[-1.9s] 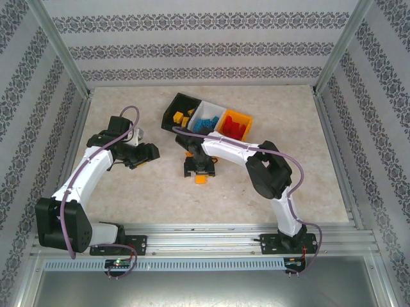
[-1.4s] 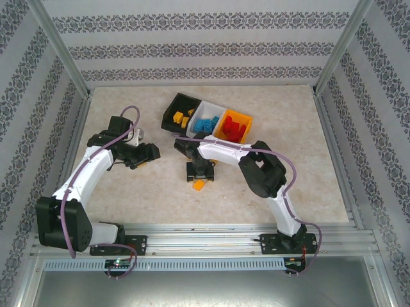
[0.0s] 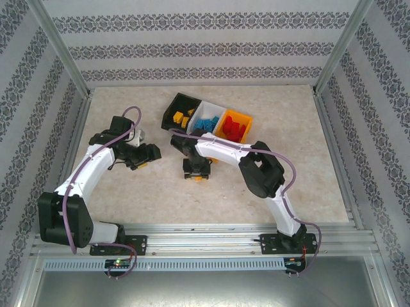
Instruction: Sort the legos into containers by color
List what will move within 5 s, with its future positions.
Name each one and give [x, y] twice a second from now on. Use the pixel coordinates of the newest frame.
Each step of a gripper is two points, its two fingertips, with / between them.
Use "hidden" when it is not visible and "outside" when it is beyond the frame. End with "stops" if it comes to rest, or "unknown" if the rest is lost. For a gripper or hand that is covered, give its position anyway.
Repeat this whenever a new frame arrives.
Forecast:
small yellow lego brick: [199, 177] [195, 162] [192, 148] [188, 136] [181, 130] [174, 123] [174, 123] [174, 123] [174, 123] stops
small yellow lego brick: [213, 157] [213, 157] [213, 157] [213, 157] [213, 157] [213, 157] [215, 157] [217, 157] [216, 157] [216, 156] [207, 141]
robot's right gripper: [193, 178]/[202, 178] [193, 177]/[205, 177] [192, 166]/[198, 166] [186, 125]/[190, 128] [178, 102]/[187, 108] [195, 134]/[211, 138] [203, 159]/[220, 163] [206, 155]/[222, 160] [207, 155]/[221, 159] [208, 153]/[220, 156] [209, 153]/[215, 154]

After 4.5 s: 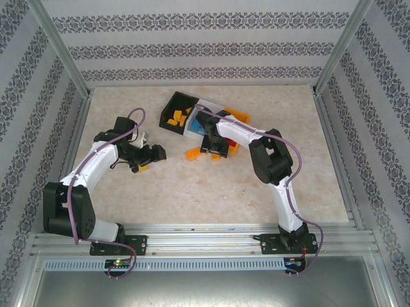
small yellow lego brick: [216, 156] [207, 141] [197, 126] [188, 111] [187, 111] [187, 110] [186, 110] [186, 110] hidden hidden [186, 110]
robot's left gripper: [149, 167]/[165, 160] [149, 167]/[166, 159] [148, 168]/[167, 159] [149, 169]/[167, 160] [149, 167]/[167, 159] [151, 166]/[169, 159] [159, 165]/[178, 160] [170, 157]/[191, 155] [178, 153]/[197, 161] [183, 150]/[201, 162] [184, 150]/[201, 163]
robot's right gripper: [208, 153]/[220, 156] [209, 153]/[216, 154] [186, 123]/[191, 126] [177, 101]/[188, 110] [186, 109]/[198, 118] [202, 122]/[216, 131] [218, 139]/[233, 147] [221, 153]/[238, 160] [227, 162]/[245, 169] [238, 172]/[257, 182] [237, 182]/[255, 193]

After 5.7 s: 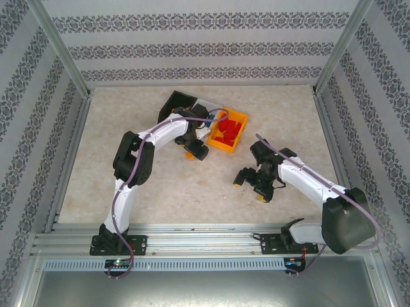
long yellow lego brick: [193, 153] [192, 154] [190, 159] [186, 140] [181, 114] [181, 104] [177, 104] [181, 114] [183, 113] [184, 110] [184, 109]
robot's left gripper: [186, 147]/[199, 157] [187, 153]/[197, 159] [189, 159]/[194, 161] [191, 154]/[196, 152] [183, 114]/[186, 109] [180, 104]/[184, 99] [175, 104]/[180, 101] [179, 114]/[185, 111] [178, 114]/[188, 110] [178, 111]/[190, 107] [163, 96]/[184, 89]
robot's right gripper: [238, 187]/[257, 198] [238, 188]/[257, 199] [235, 183]/[254, 195] [226, 174]/[244, 185] [220, 165]/[238, 176] [224, 160]/[241, 172] [224, 155]/[242, 168] [226, 154]/[244, 167] [229, 156]/[247, 170] [231, 158]/[249, 172] [230, 149]/[248, 162]

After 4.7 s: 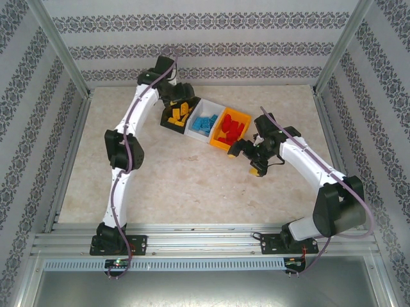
robot's left gripper: [176, 102]/[190, 97] [153, 111]/[175, 105] [128, 132]/[151, 126] [115, 152]/[139, 147] [104, 149]/[129, 143] [109, 149]/[132, 144] [116, 142]/[138, 140] [116, 147]/[138, 145] stops
robot's right gripper: [231, 157]/[249, 171] [230, 135]/[248, 147] [240, 117]/[262, 115] [268, 130]/[291, 131] [267, 138]/[288, 139] stops

